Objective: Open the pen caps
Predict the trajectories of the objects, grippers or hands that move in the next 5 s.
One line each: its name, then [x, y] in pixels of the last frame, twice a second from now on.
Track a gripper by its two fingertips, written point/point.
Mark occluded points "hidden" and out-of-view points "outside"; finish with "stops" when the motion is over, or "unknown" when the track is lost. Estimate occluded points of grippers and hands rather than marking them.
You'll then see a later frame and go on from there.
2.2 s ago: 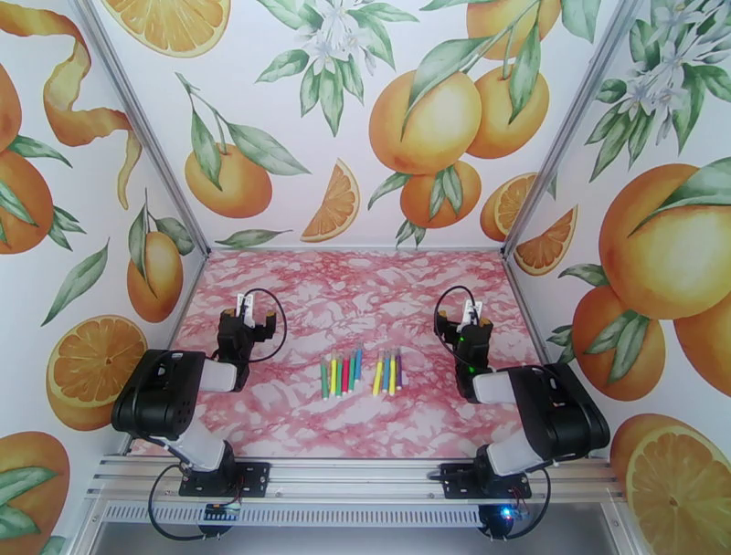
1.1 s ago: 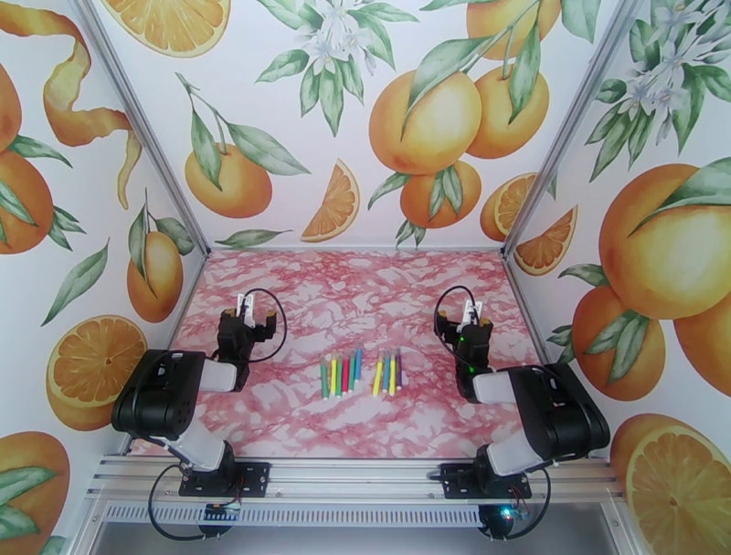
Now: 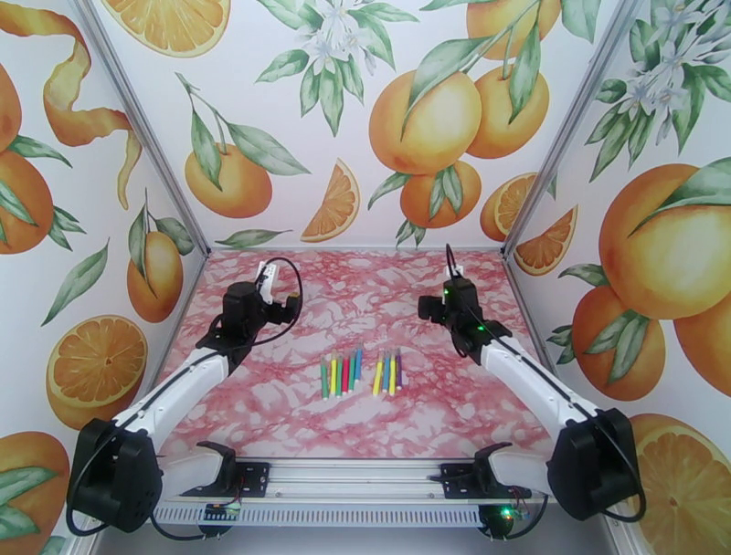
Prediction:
purple pen: [399, 370] [399, 370] [399, 370] [399, 370] [400, 371] [403, 371] [404, 368] [391, 349] [378, 331] [368, 321] [363, 321]
clear cap of purple pen: [399, 353] [399, 353] hidden hidden hidden hidden hidden hidden [367, 303] [362, 302] [357, 301]
left gripper: [250, 290]/[295, 295] [260, 298]/[304, 304] [266, 301]/[308, 307] [266, 301]/[307, 305] [265, 300]/[306, 305] [265, 300]/[307, 304] [269, 298]/[310, 303] [293, 292]/[328, 300] [316, 285]/[346, 296] [334, 281]/[361, 294] [340, 281]/[366, 293]
right gripper: [420, 305]/[459, 305] [399, 341]/[427, 339] [394, 356]/[414, 354] [393, 366]/[409, 364] [395, 373]/[407, 371] [399, 374]/[408, 373] [399, 370]/[407, 369] [387, 352]/[395, 350] [375, 334]/[383, 331] [365, 325]/[373, 321] [360, 324]/[369, 321]

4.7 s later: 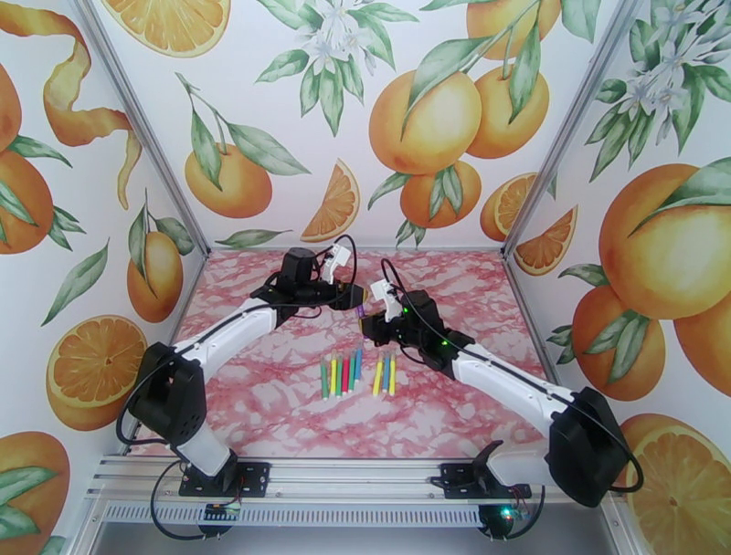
left gripper: [340, 281]/[367, 293] [340, 281]/[365, 293] [342, 281]/[365, 293] [352, 286]/[364, 295] [358, 291]/[363, 295] [358, 288]/[364, 291] [330, 263]/[336, 266] [301, 277]/[306, 280] [271, 292]/[277, 294] [248, 305]/[253, 306] [247, 310]/[252, 311]
right gripper: [362, 324]/[370, 321] [359, 324]/[368, 321] [356, 323]/[369, 317] [354, 323]/[369, 316] [358, 323]/[367, 321] [361, 323]/[372, 319] [365, 338]/[377, 332] [392, 327]/[402, 323] [418, 316]/[427, 314] [440, 308]/[448, 308] [449, 313]/[457, 313]

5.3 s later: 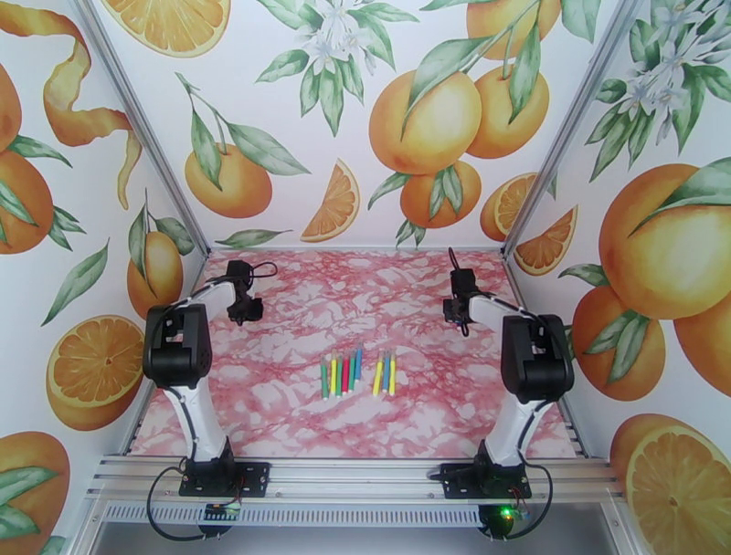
left gripper: [247, 313]/[251, 314] [245, 314]/[251, 316] [243, 315]/[252, 316] [242, 313]/[256, 314] [244, 307]/[261, 308] [257, 303]/[276, 305] [286, 308]/[303, 312] [299, 311]/[315, 315] stops
right gripper: [455, 315]/[463, 315] [458, 318]/[465, 318] [458, 320]/[469, 320] [456, 319]/[471, 319] [456, 314]/[472, 314] [437, 317]/[454, 317] [410, 335]/[426, 332] [395, 351]/[410, 347] [388, 362]/[403, 358] [384, 371]/[399, 367] [386, 375]/[400, 372]

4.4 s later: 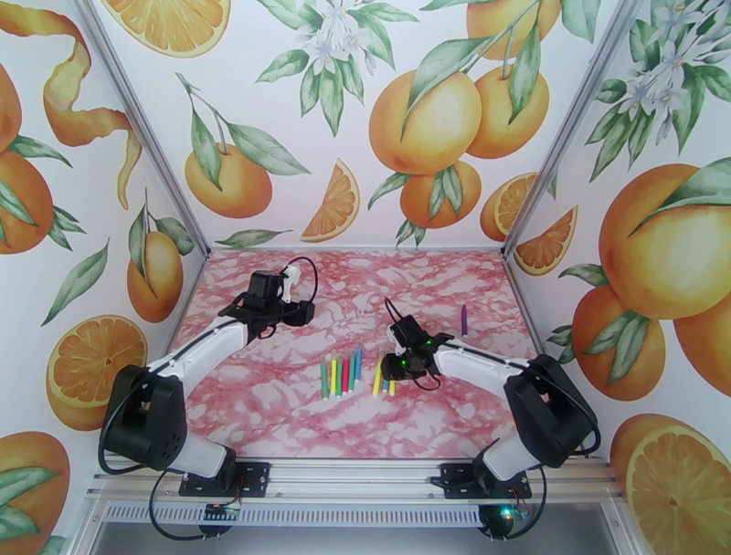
yellow pen: [393, 376] [394, 376] [395, 377] [396, 375] [396, 366] [392, 345] [380, 330] [374, 327] [369, 323] [364, 322] [362, 322]
clear cap of yellow pen: hidden hidden hidden hidden hidden [389, 327] [376, 311] [370, 307] [365, 304] [359, 303] [358, 303]
left gripper: [298, 307]/[314, 312] [298, 307]/[314, 312] [298, 307]/[314, 312] [298, 307]/[314, 312] [302, 307]/[318, 312] [313, 304]/[331, 310] [327, 293]/[351, 303] [336, 292]/[360, 302] [344, 290]/[368, 301] stops
right gripper: [384, 370]/[399, 367] [386, 374]/[400, 371] [388, 379]/[402, 376] [392, 378]/[401, 376] [392, 369]/[401, 367] [388, 348]/[397, 346] [377, 335]/[386, 331] [371, 330]/[380, 327] [365, 326]/[374, 323] [360, 324]/[369, 321] [358, 324]/[368, 320]

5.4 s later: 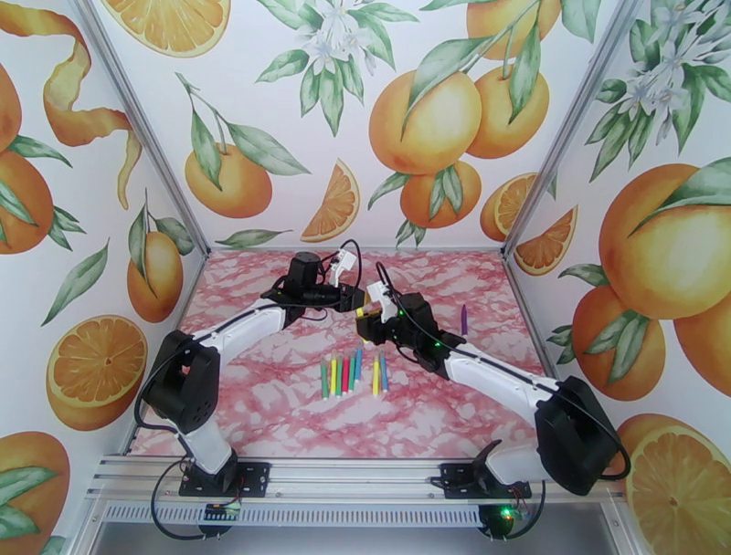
yellow pen: [363, 322] [363, 322] [364, 322] [367, 322] [370, 323] [374, 323] [380, 320] [386, 318] [394, 314] hidden hidden
left gripper: [348, 289]/[368, 298] [357, 294]/[366, 298] [360, 295]/[365, 298] [362, 294]/[368, 298] [365, 294]/[372, 297] [364, 293]/[371, 297] [344, 292]/[351, 294] [325, 291]/[331, 292] [303, 293]/[309, 294] [284, 301]/[289, 303] [275, 308]/[281, 309]
right gripper: [356, 324]/[370, 317] [357, 325]/[369, 320] [359, 325]/[369, 321] [362, 325]/[371, 321] [365, 326]/[374, 322] [368, 326]/[378, 322] [374, 325]/[384, 321] [381, 323]/[390, 319] [394, 319]/[403, 315] [414, 314]/[422, 312] [426, 317]/[434, 314]

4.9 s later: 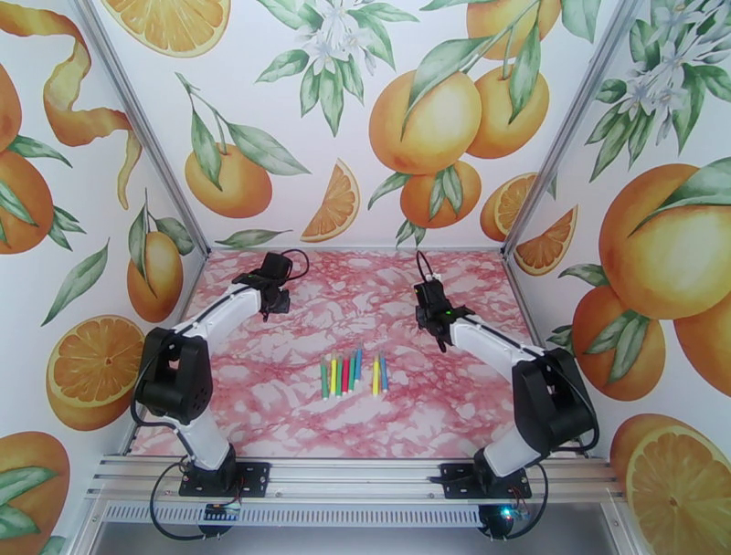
left gripper: [276, 306]/[282, 307] [270, 314]/[275, 315] [266, 320]/[271, 321] [264, 323]/[270, 324] [262, 326]/[268, 327] [260, 327]/[267, 328] [257, 328]/[270, 329] [254, 326]/[272, 328] [256, 320]/[276, 322] [267, 315]/[287, 317] [279, 309]/[298, 313]
right gripper: [424, 316]/[432, 314] [434, 317]/[442, 315] [443, 318]/[451, 317] [448, 321]/[456, 320] [449, 323]/[457, 321] [450, 324]/[459, 323] [448, 324]/[463, 323] [447, 323]/[464, 321] [442, 318]/[460, 317] [418, 335]/[435, 332] [394, 351]/[410, 348]

